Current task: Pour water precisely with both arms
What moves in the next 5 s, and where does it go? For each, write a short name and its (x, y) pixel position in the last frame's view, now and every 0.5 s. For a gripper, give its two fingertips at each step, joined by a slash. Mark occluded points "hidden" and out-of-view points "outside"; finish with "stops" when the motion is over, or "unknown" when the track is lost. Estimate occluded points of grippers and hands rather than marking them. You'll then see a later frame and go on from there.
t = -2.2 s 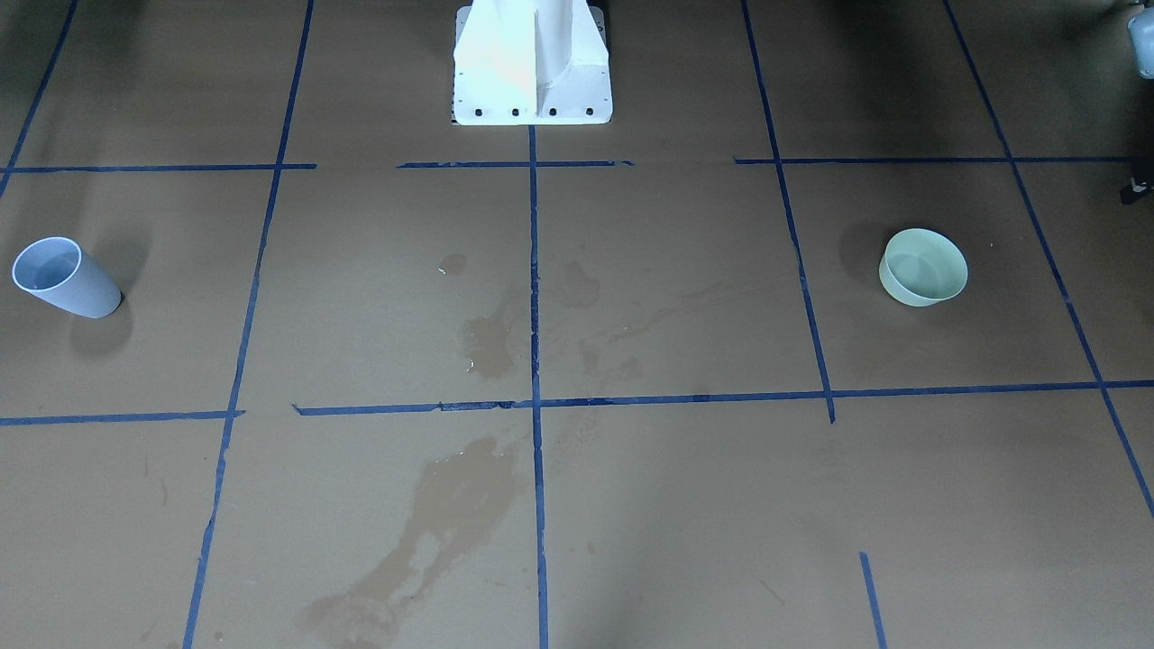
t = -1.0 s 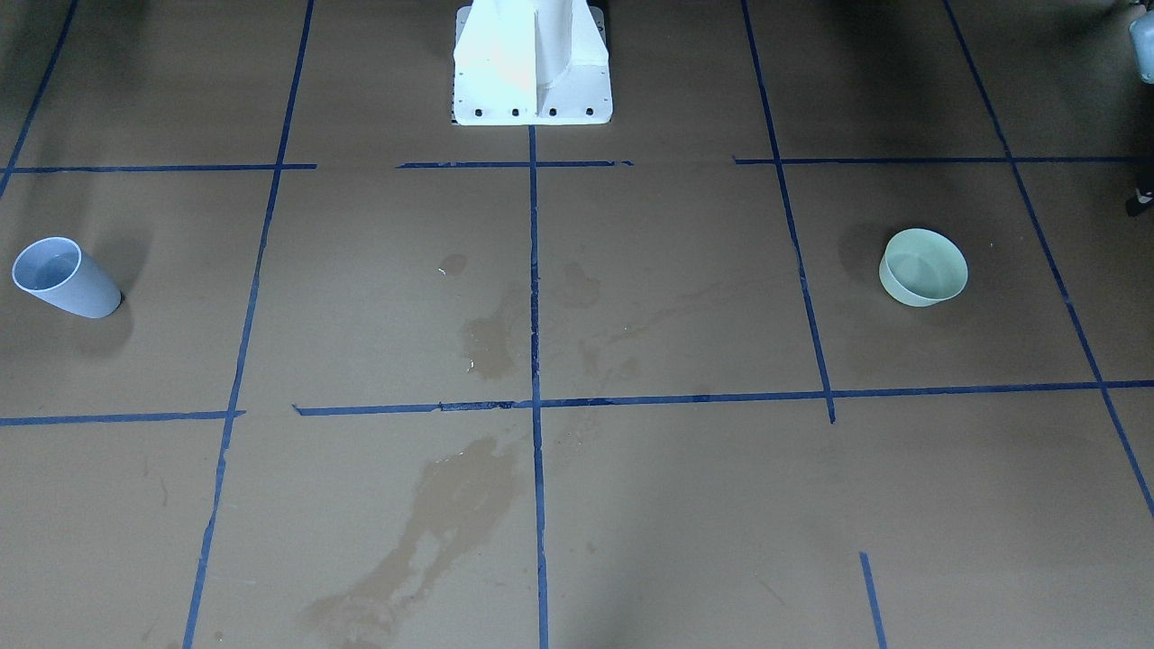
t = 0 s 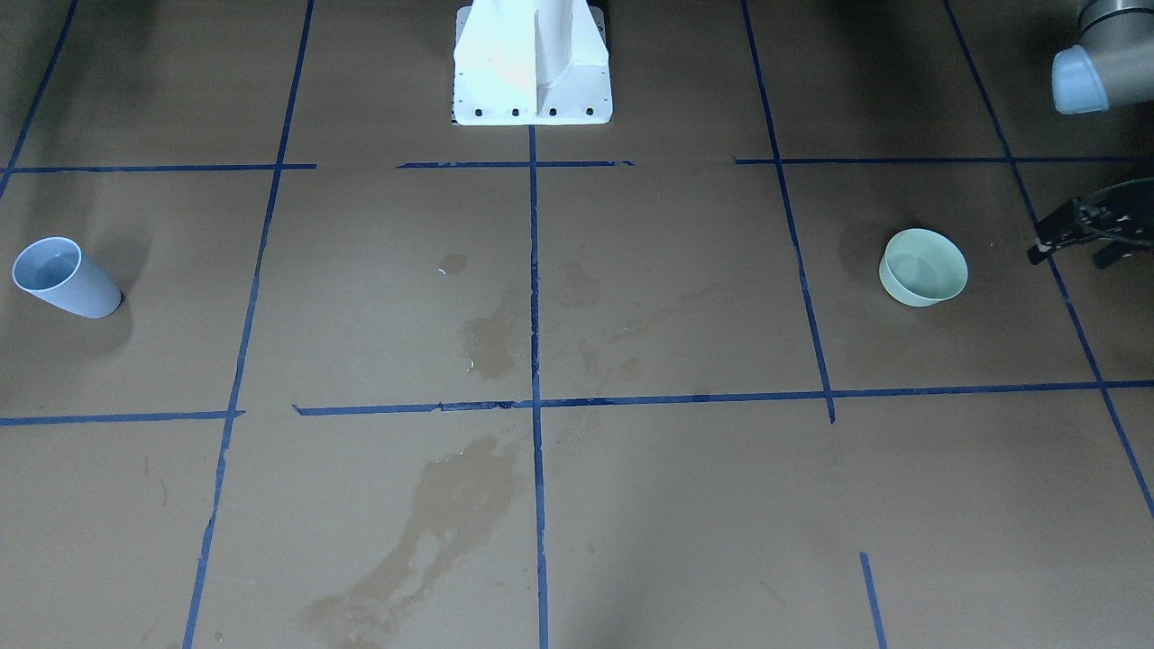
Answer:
pale green bowl: (923, 267) (923, 267) (923, 267) (909, 276) (863, 303) (818, 331) (713, 330) (607, 328) (532, 326) stops
robot's left gripper: (1095, 265)/(1033, 260) (1015, 276)/(966, 273) (980, 276)/(937, 273) (952, 279)/(940, 278) (925, 294)/(924, 293) (850, 338)/(849, 338) (650, 331)/(649, 331) (572, 327)/(568, 327) (592, 325)/(559, 327) (705, 303)/(640, 301) (757, 300)/(692, 293)

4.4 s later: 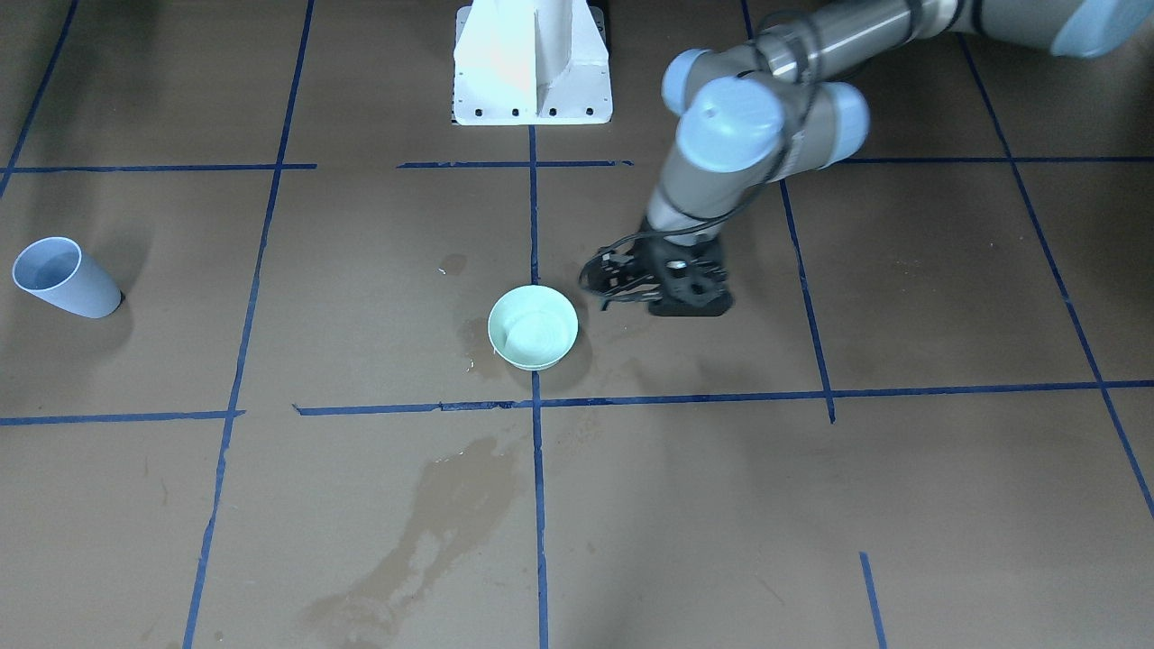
robot's left gripper: (667, 308)/(603, 307) (753, 300)/(688, 294) stops
robot's right gripper: outside outside outside (11, 190)/outside (49, 208)/outside (88, 237)/(17, 245) (96, 249)/(25, 257) (113, 259)/(42, 268) (116, 273)/(45, 283) (127, 286)/(57, 294) (123, 290)/(53, 299)

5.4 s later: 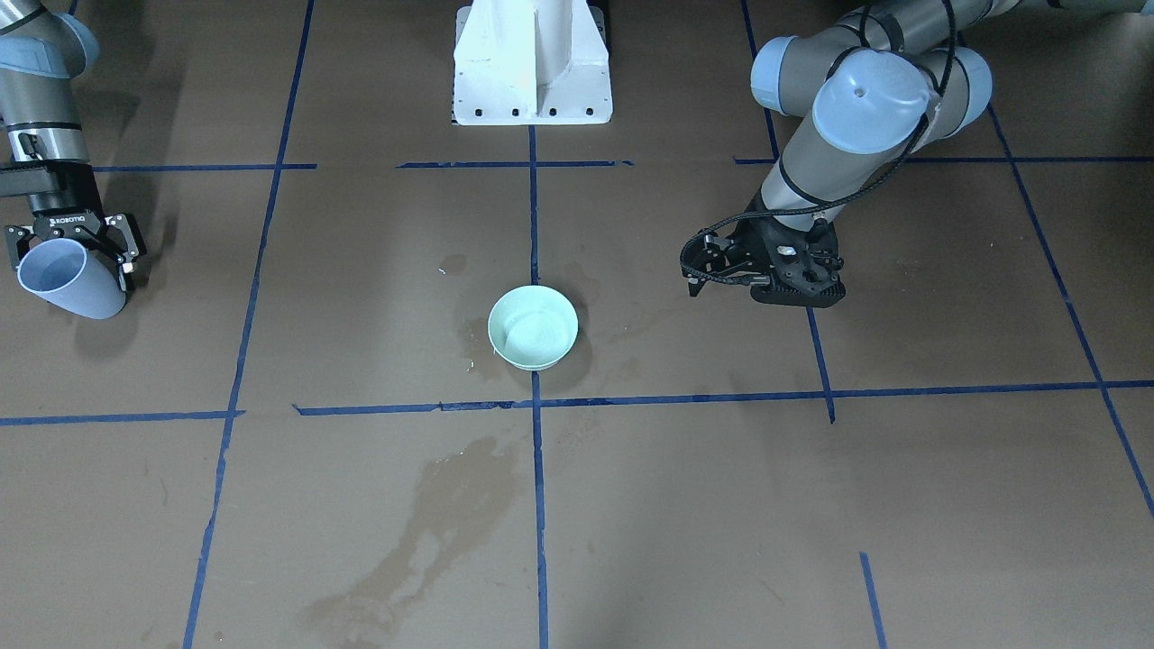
light blue cup: (70, 279) (67, 280) (64, 281) (61, 281) (137, 305) (214, 330) (297, 331) (383, 317) (446, 306) (453, 297) (457, 293)
robot's right gripper: (124, 293)/(54, 302) (122, 297)/(53, 306) (116, 300)/(59, 309) (110, 302)/(47, 312) (163, 327)/(93, 339) (253, 355)/(186, 369) (337, 369)/(275, 380) (424, 351)/(369, 355) (456, 336)/(409, 333) (455, 329)/(415, 323) (457, 323)/(420, 316)

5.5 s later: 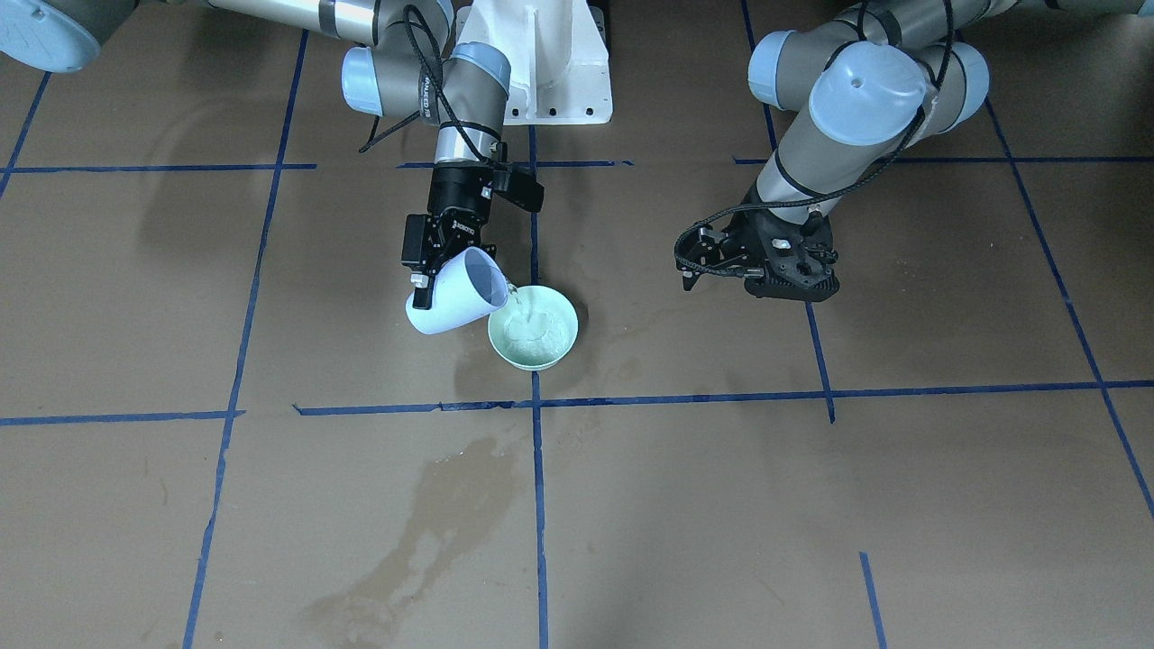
light blue cup: (458, 290) (458, 290) (458, 290) (458, 290) (457, 290) (456, 290) (442, 286) (428, 282) (413, 278) (264, 309) (135, 314)
robot's right gripper: (457, 323)/(421, 315) (457, 323)/(421, 315) (456, 323)/(421, 315) (456, 323)/(421, 315) (456, 323)/(421, 315) (456, 323)/(421, 315) (465, 320)/(426, 312) (470, 312)/(420, 306) (444, 312)/(380, 312) (311, 341)/(244, 344) (188, 342)/(118, 348)

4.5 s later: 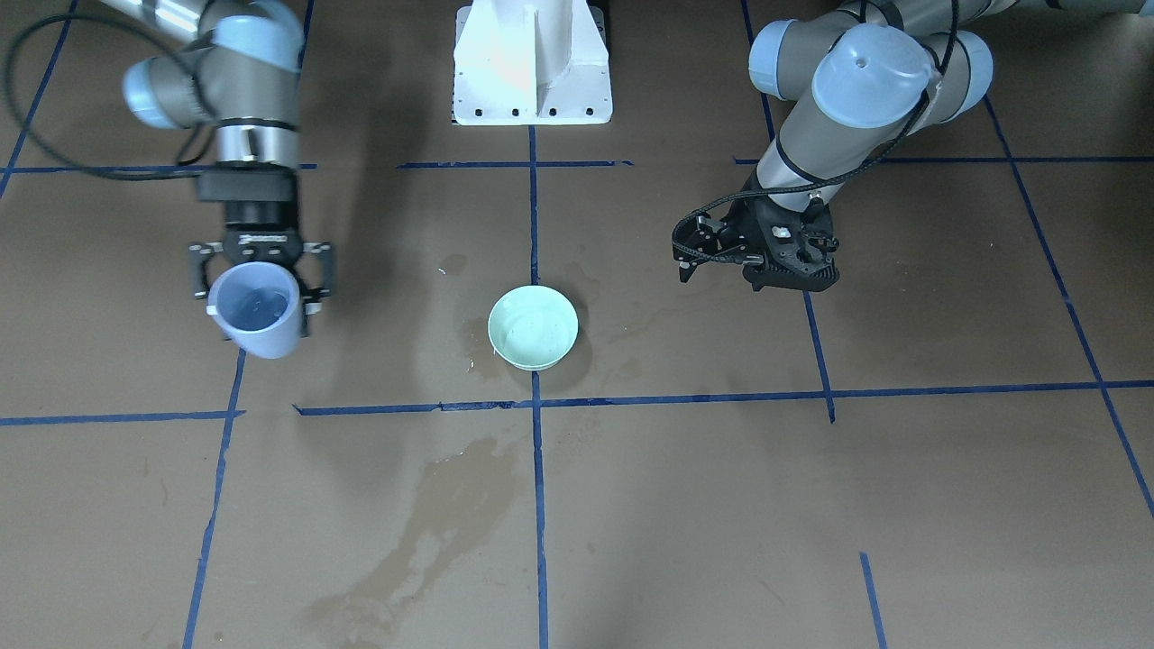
light blue cup: (258, 310) (130, 314) (83, 324) (60, 323) (57, 323) (65, 322) (74, 320) (80, 318) stops
robot's right gripper: (305, 342)/(237, 345) (185, 342)/(116, 348) (137, 350)/(72, 357) (102, 346)/(38, 352) (102, 347)/(39, 353) (117, 343)/(55, 350) (123, 341)/(63, 348) (129, 334)/(60, 343) (131, 330)/(57, 341) (129, 302)/(60, 317) (104, 267)/(38, 286)

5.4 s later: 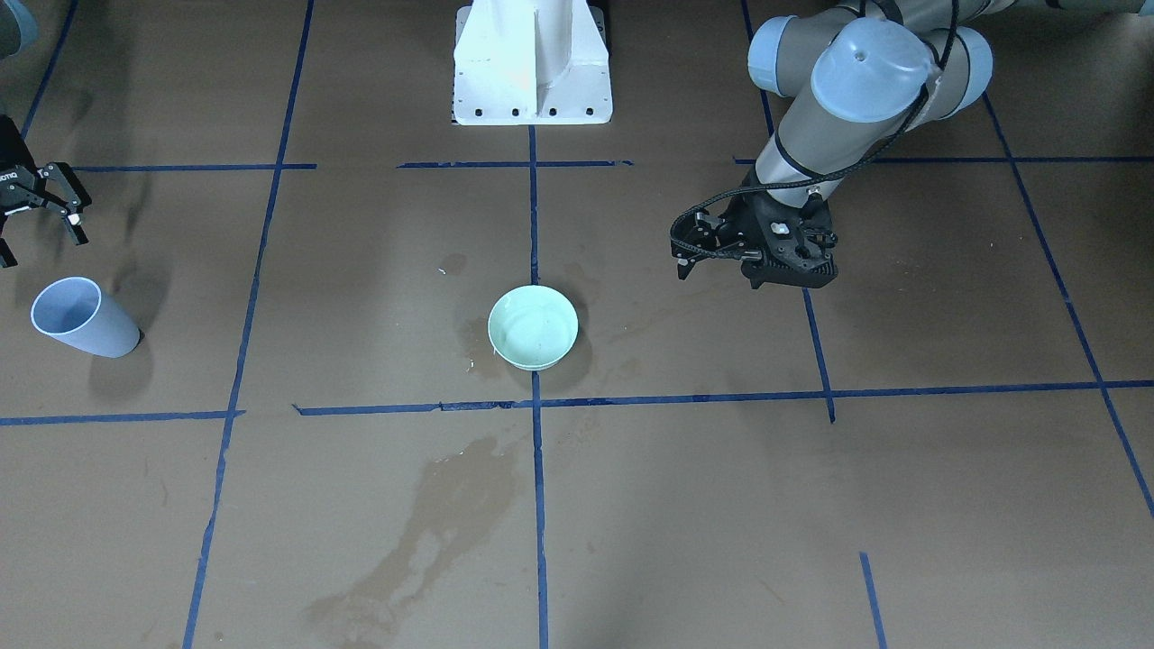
pale green bowl: (532, 326) (532, 326) (532, 326) (532, 326) (532, 326) (532, 326) (538, 329) (549, 332) (559, 336) (677, 334) (859, 330)
robot's left gripper: (748, 285)/(681, 276) (748, 286)/(681, 278) (741, 289)/(674, 281) (700, 294)/(633, 291) (658, 301)/(592, 300) (618, 312)/(556, 314) (592, 318)/(541, 323) (569, 324)/(560, 325) (574, 334)/(572, 334) (690, 345)/(689, 345) (883, 351)/(881, 351)
robot's right gripper: (77, 248)/(11, 268) (16, 260)/outside outside outside outside outside stops

